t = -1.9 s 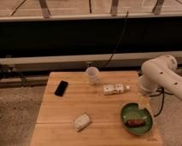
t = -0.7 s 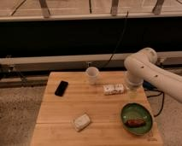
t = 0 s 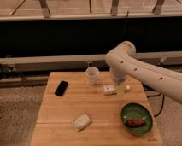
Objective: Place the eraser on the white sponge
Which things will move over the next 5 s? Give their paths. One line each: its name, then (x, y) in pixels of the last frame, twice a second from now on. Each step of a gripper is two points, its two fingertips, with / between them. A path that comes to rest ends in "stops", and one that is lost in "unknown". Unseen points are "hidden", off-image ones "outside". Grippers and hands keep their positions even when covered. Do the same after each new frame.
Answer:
robot's right gripper: (120, 93)/(112, 75) (115, 90)/(104, 74) (108, 88)/(95, 73) (103, 86)/(89, 73) (99, 86)/(84, 74) (94, 86)/(79, 75) (90, 87)/(75, 77) (87, 86)/(71, 78) (85, 86)/(69, 79) (82, 87)/(67, 80) (79, 88)/(63, 82)

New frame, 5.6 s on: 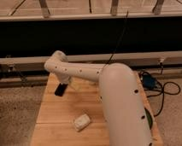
robot's right gripper: (76, 89)/(61, 83) (74, 89)/(59, 84) (74, 90)/(59, 85) (73, 89)/(58, 85) (72, 90)/(58, 86) (72, 91)/(58, 87) (72, 91)/(58, 87) (72, 92)/(57, 88) (71, 92)/(57, 88) stops

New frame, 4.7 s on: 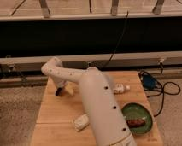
black eraser: (61, 89) (62, 89) (62, 89) (62, 89) (64, 90) (67, 91) (69, 91) (70, 90) (71, 89) (73, 89) (75, 90)
robot's right gripper: (71, 93)/(57, 89) (71, 93)/(57, 89) (71, 93)/(57, 89) (71, 93)/(57, 89) (70, 93)/(58, 90) (67, 93)/(60, 91) (67, 91)/(65, 91) (70, 91)/(64, 90) (69, 90)/(67, 90) (71, 90)/(69, 89) (73, 91)/(71, 90)

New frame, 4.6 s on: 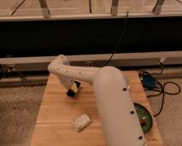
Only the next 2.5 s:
black eraser: (74, 89) (76, 91) (78, 93) (80, 95) (80, 99) (80, 102)
robot's right gripper: (71, 90)/(70, 89) (73, 91)/(72, 91) (76, 93)/(74, 92) (77, 95)/(76, 94) (78, 99)/(77, 99) (77, 104)/(76, 104)

